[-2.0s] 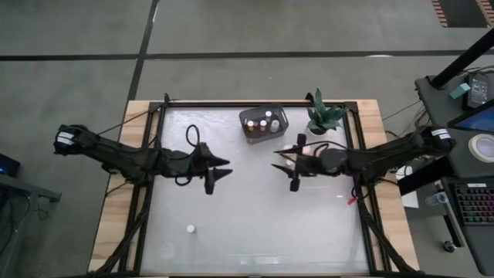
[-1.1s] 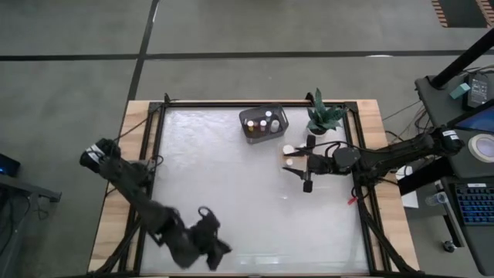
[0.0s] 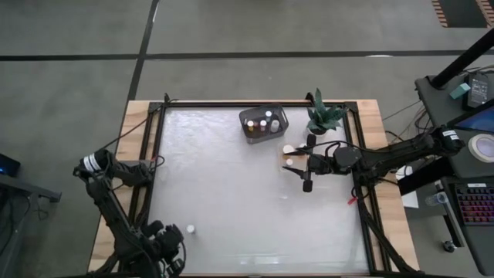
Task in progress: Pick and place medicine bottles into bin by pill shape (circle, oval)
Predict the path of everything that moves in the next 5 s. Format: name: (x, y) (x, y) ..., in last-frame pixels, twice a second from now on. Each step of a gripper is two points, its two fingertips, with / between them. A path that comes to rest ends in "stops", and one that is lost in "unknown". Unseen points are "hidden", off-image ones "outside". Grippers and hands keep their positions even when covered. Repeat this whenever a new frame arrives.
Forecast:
robot's left gripper: (179, 247)/(179, 248) (176, 235)/(182, 245) (186, 228)/(192, 239) (191, 227)/(197, 236) (192, 229)/(196, 236) (191, 227)/(194, 234) (193, 226)/(194, 229) (209, 221)/(210, 225) (238, 210)/(239, 213) (246, 204)/(246, 207) (248, 203)/(249, 206)
robot's right gripper: (282, 166)/(283, 154) (282, 167)/(283, 156) (282, 167)/(283, 156) (282, 167)/(283, 156) (282, 167)/(283, 156) (282, 167)/(283, 156) (282, 168)/(283, 156) (282, 168)/(283, 156) (282, 177)/(281, 166) (269, 196)/(267, 184) (255, 203)/(253, 192)

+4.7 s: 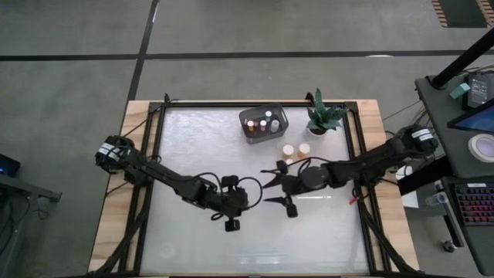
small white-capped medicine bottle: hidden hidden hidden hidden hidden hidden (249, 200) (257, 193) (272, 171) (273, 150) (264, 136)
robot's left gripper: (248, 204)/(248, 208) (249, 202)/(249, 206) (249, 202)/(249, 206) (250, 203)/(250, 206) (249, 202)/(250, 206) (250, 198)/(251, 206) (249, 197)/(249, 207) (239, 192)/(239, 204) (234, 184)/(234, 196) (239, 177)/(238, 189) (231, 161)/(232, 173)
robot's right gripper: (263, 200)/(261, 189) (253, 204)/(252, 193) (251, 205)/(249, 194) (245, 210)/(242, 196) (244, 207)/(243, 199) (244, 206)/(243, 200) (245, 206)/(244, 201) (252, 203)/(251, 197) (267, 173)/(269, 167) (272, 152)/(275, 147) (259, 135)/(263, 132)

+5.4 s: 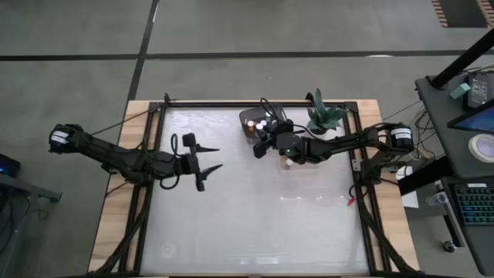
small white-capped medicine bottle: (260, 129) (261, 126) (259, 127) (260, 125) (261, 127) (261, 128) (269, 127) (281, 131) (304, 151) (306, 154) (304, 157)
robot's left gripper: (220, 151)/(223, 163) (211, 147)/(214, 159) (202, 136)/(207, 148) (206, 139)/(211, 151) (211, 130)/(215, 141) (211, 140)/(214, 152) (210, 139)/(213, 151) (209, 136)/(212, 148) stops
robot's right gripper: (255, 129)/(259, 126) (256, 125)/(260, 122) (255, 126)/(258, 123) (255, 124)/(259, 121) (256, 126)/(260, 122) (257, 128)/(261, 125) (258, 126)/(262, 123) (275, 129)/(280, 127) (300, 151)/(304, 148) (302, 156)/(305, 153) (300, 158)/(306, 153)

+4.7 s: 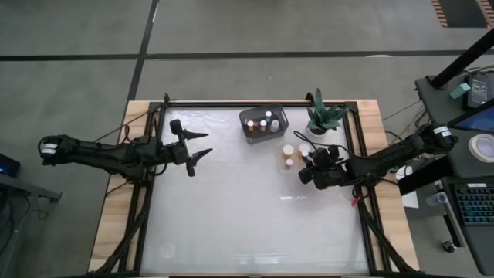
robot's left gripper: (209, 135)/(212, 147) (209, 135)/(212, 147) (203, 153)/(202, 165) (188, 163)/(187, 169) (190, 165)/(189, 171) (193, 167)/(192, 172) (195, 169)/(194, 174) (197, 170)/(196, 175) stops
robot's right gripper: (301, 157)/(305, 154) (299, 158)/(306, 153) (284, 164)/(288, 155) (294, 155)/(294, 148) (309, 153)/(310, 146) (315, 153)/(316, 148) (313, 154)/(313, 152) stops

